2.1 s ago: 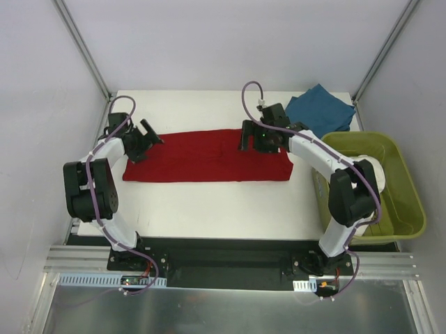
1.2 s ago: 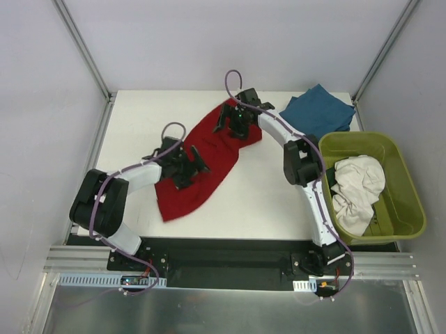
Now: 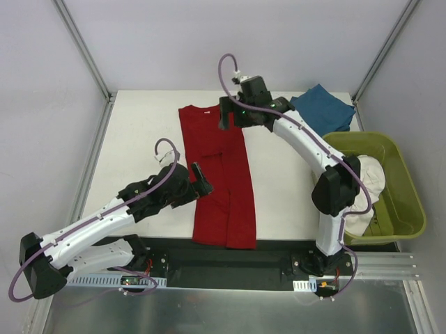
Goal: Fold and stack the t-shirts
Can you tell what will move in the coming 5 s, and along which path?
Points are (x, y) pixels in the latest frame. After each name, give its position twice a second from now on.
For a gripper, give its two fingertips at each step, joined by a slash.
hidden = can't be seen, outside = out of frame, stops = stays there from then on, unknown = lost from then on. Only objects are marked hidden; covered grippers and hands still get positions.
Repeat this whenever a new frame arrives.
red t-shirt: (221, 175) (221, 174) (224, 167) (223, 165) (223, 164) (222, 165) (220, 167) (220, 175) (218, 162) (218, 155) (218, 152)
robot's left gripper: (189, 196)/(211, 187) (165, 211)/(187, 200) (164, 215)/(187, 205) (187, 221)/(207, 213) (202, 230)/(211, 227) (208, 232)/(208, 232) (205, 235)/(205, 235) (198, 242)/(198, 242) (200, 218)/(200, 217) (194, 178)/(195, 178) (190, 171)/(191, 171)
robot's right gripper: (221, 126)/(243, 123) (216, 168)/(235, 162) (217, 148)/(237, 148) (216, 147)/(236, 148) (260, 173)/(283, 174) (260, 215)/(280, 217) (258, 227)/(263, 228) (251, 248)/(251, 248) (250, 209)/(250, 209) (244, 175)/(244, 175) (243, 165)/(243, 165)

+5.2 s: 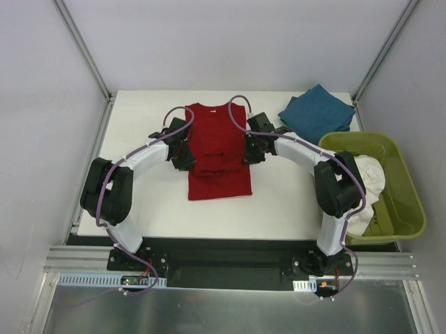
red t-shirt: (218, 152) (218, 152) (218, 152) (218, 152) (218, 153) (221, 166) (223, 178) (225, 168) (226, 163) (226, 161) (226, 159)
robot's left gripper: (190, 168)/(193, 167) (178, 172)/(200, 163) (177, 202)/(195, 192) (191, 199)/(193, 197) (192, 198)/(193, 198) (188, 217)/(189, 217) (187, 206)/(187, 206) (188, 175)/(188, 175) (193, 146)/(194, 146) (196, 138)/(196, 138) (184, 137)/(204, 127)
robot's right gripper: (243, 164)/(243, 164) (235, 163)/(255, 165) (243, 193)/(263, 196) (241, 195)/(261, 199) (243, 195)/(246, 195) (244, 218)/(244, 218) (249, 220)/(249, 220) (256, 183)/(256, 183) (258, 157)/(258, 157) (255, 145)/(255, 146) (250, 134)/(267, 141)

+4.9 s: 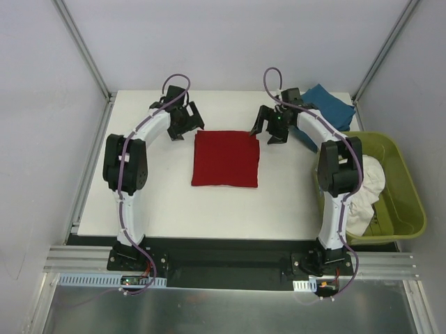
red t-shirt: (226, 159) (226, 159) (227, 156) (227, 156) (227, 156) (227, 156) (232, 154) (242, 146) (272, 111) (302, 98) (312, 105)
robot's left gripper: (185, 138)/(203, 128) (193, 135)/(212, 124) (199, 139)/(216, 129) (194, 140)/(211, 130) (164, 173)/(184, 162) (157, 192)/(177, 180) (155, 192)/(176, 181) stops
robot's right gripper: (251, 135)/(267, 142) (238, 132)/(253, 139) (234, 132)/(249, 140) (240, 130)/(257, 138) (257, 145)/(277, 150) (244, 153)/(263, 156) (245, 158)/(245, 158) (262, 137)/(262, 136) (283, 98)/(283, 98) (310, 80)/(310, 80) (340, 86)/(340, 86)

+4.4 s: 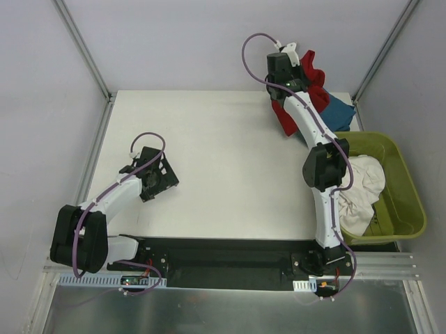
red t-shirt: (300, 97) (311, 104) (317, 108) (311, 102) (304, 96) (307, 99) (313, 109) (315, 114) stops
robot's left gripper: (154, 196)/(174, 184) (155, 195)/(176, 184) (155, 195)/(176, 184) (155, 195)/(176, 184) (155, 196)/(176, 184) (156, 194)/(177, 183) (157, 193)/(178, 183) (158, 193)/(179, 183) (159, 193)/(180, 182) (159, 189)/(179, 177) (156, 180)/(177, 168)
robot's right gripper: (309, 82)/(309, 82) (334, 82)/(335, 83) (330, 107)/(330, 107) (322, 73)/(322, 74) (318, 78)/(318, 79) (324, 83)/(325, 83) (334, 106)/(335, 107) (331, 111)/(348, 127) (320, 92)/(339, 105) (314, 112)/(330, 126) (325, 95)/(346, 106)

